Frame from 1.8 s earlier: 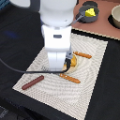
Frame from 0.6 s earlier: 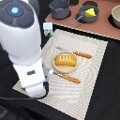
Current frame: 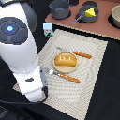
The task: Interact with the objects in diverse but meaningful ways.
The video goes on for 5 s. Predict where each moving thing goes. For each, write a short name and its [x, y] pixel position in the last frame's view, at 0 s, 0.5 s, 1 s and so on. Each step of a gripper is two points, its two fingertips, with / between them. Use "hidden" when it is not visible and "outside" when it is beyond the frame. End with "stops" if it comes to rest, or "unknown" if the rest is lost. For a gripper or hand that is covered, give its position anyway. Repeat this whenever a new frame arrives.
reddish-brown sausage: hidden hidden hidden hidden hidden [20, 53] [16, 39] [17, 29] [22, 29] [26, 32] [30, 39]
gripper: [35, 90]/[30, 74] [35, 90]/[30, 74] [34, 89]/[31, 77] [32, 85]/[31, 82] [33, 83]/[32, 79] [24, 63]/[23, 60] [17, 39]/[17, 36] [18, 31]/[17, 28] [23, 32]/[22, 29] [26, 34]/[25, 32] [30, 40]/[29, 38]

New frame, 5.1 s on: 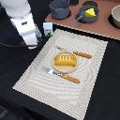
reddish-brown sausage: [31, 40] [33, 46] [33, 47] stops
gripper: [30, 41]/[29, 39] [32, 47]/[31, 45] [35, 47]/[34, 40] [37, 31]/[39, 21] [37, 19]/[47, 11] [36, 14]/[51, 12] [36, 15]/[52, 14] [38, 16]/[53, 15] [39, 18]/[54, 16] [40, 20]/[55, 19] [39, 23]/[54, 22]

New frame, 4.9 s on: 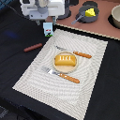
light blue milk carton: [48, 29] [48, 29] [48, 29] [48, 29] [49, 29] [49, 29] [56, 24] [64, 21] [71, 20] [78, 21] [78, 30]
gripper: [40, 23]/[54, 22] [39, 23]/[54, 23] [40, 24]/[54, 22] [41, 25]/[55, 24] [43, 26]/[56, 26] [45, 27]/[54, 27] [51, 22]/[60, 21] [60, 13]/[71, 12] [68, 10]/[79, 8] [73, 18]/[85, 17] [77, 32]/[88, 31]

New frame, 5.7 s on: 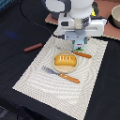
gripper: [75, 41]/[85, 41] [75, 34]/[91, 36] [73, 30]/[89, 32] [63, 23]/[79, 26] [51, 21]/[67, 24] [45, 26]/[60, 29] [42, 31]/[57, 30] [43, 34]/[54, 27] [47, 34]/[51, 25] [42, 39]/[47, 28] [41, 41]/[41, 30]

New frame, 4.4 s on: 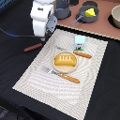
reddish-brown sausage: [33, 47] [33, 47] [33, 47] [33, 47] [33, 47] [33, 47] [33, 48] [34, 49] [34, 49] [45, 36] [55, 20]
gripper: [44, 37]/[48, 27] [40, 41]/[42, 30] [43, 41]/[37, 31] [40, 45]/[32, 35] [39, 50]/[32, 40] [38, 53]/[31, 42] [38, 53]/[31, 43] [35, 51]/[32, 47] [35, 49]/[34, 47] [45, 36]/[43, 34] [55, 19]/[53, 18]

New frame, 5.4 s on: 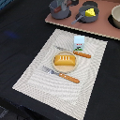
reddish-brown sausage: [63, 7] hidden hidden hidden hidden hidden hidden [87, 8] [86, 14] [87, 15] [87, 15]
gripper: [63, 6]/[61, 5] outside outside outside outside outside [88, 1]/outside [86, 4]/[87, 2] [87, 8]/[92, 2] [91, 3]/outside outside

